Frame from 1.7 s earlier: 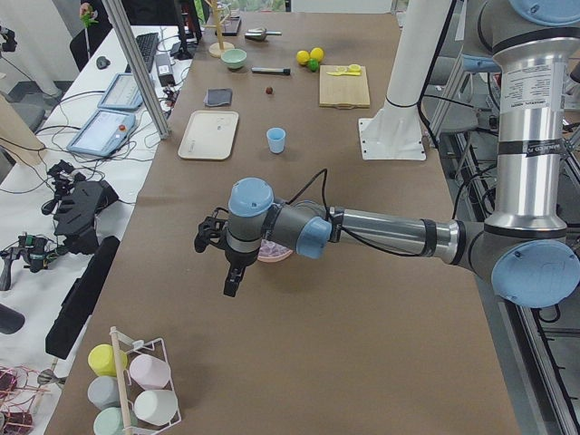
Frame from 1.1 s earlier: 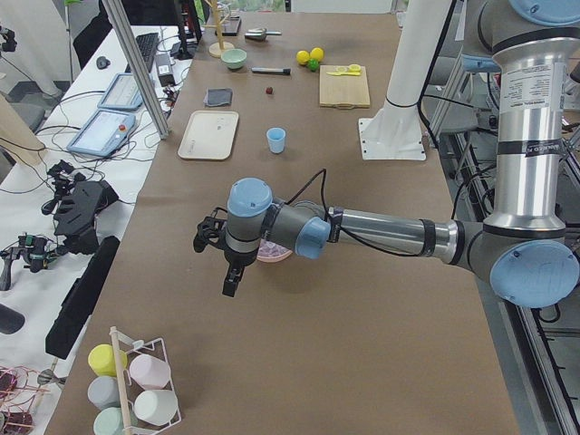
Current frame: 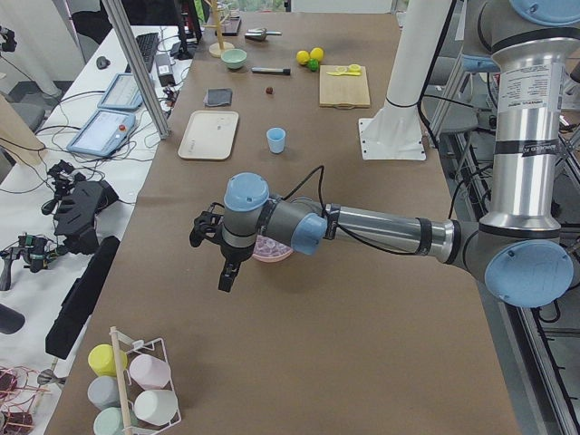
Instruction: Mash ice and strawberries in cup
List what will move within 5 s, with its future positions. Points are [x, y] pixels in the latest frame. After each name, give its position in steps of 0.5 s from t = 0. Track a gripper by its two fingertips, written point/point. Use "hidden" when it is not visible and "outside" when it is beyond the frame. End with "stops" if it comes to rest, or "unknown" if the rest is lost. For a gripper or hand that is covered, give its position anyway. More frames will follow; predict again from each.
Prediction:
robot's left gripper: [227, 289]/[238, 261] [229, 291]/[240, 263] [234, 293]/[244, 264] [234, 293]/[244, 264] [230, 282]/[241, 254] [223, 252]/[239, 228] [227, 234]/[240, 210] [237, 220]/[251, 199] [250, 223]/[263, 204] [253, 227]/[261, 214] [250, 229]/[259, 216]

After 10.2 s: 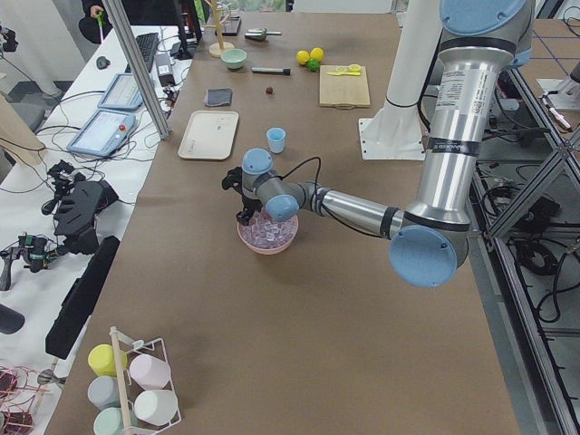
robot's left gripper: [246, 224]/[258, 212] [248, 224]/[257, 214] [250, 222]/[255, 216] [252, 219]/[252, 219] [248, 223]/[258, 212] [250, 229]/[265, 211] [254, 232]/[268, 213] [255, 232]/[268, 214] [257, 231]/[268, 215] stops

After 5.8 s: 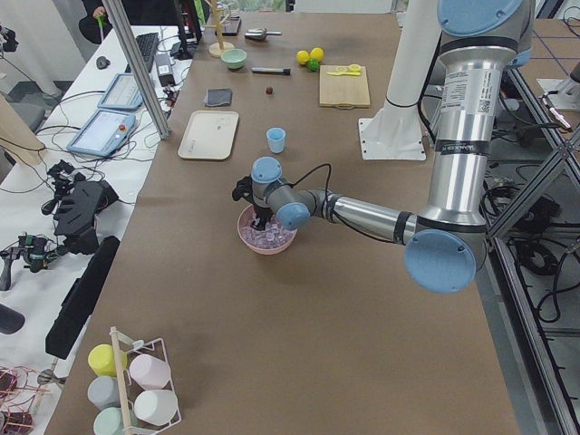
clear ice cube: [256, 227] [256, 226] [251, 211] [242, 185] [247, 165] [259, 148] [270, 134] [272, 138] [273, 140] hidden hidden
robot's left gripper: [262, 230]/[267, 223] [263, 228]/[267, 222] [260, 218]/[265, 211] [248, 192]/[252, 185] [252, 141]/[256, 135] [266, 125]/[269, 118] [272, 132]/[275, 126] [273, 134]/[277, 126] [269, 136]/[277, 119] [262, 137]/[270, 119] [266, 159]/[274, 140]

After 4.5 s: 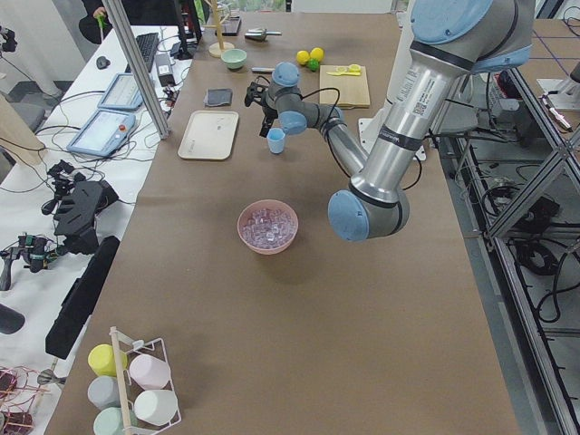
robot's left gripper: [263, 137]/[270, 118] [266, 156]/[274, 138] [266, 190]/[273, 171] [262, 213]/[267, 195] [262, 223]/[267, 212] [260, 231]/[264, 222] [261, 235]/[266, 226] [263, 238]/[267, 229] [264, 238]/[268, 229] [263, 242]/[267, 234] [261, 243]/[265, 235]

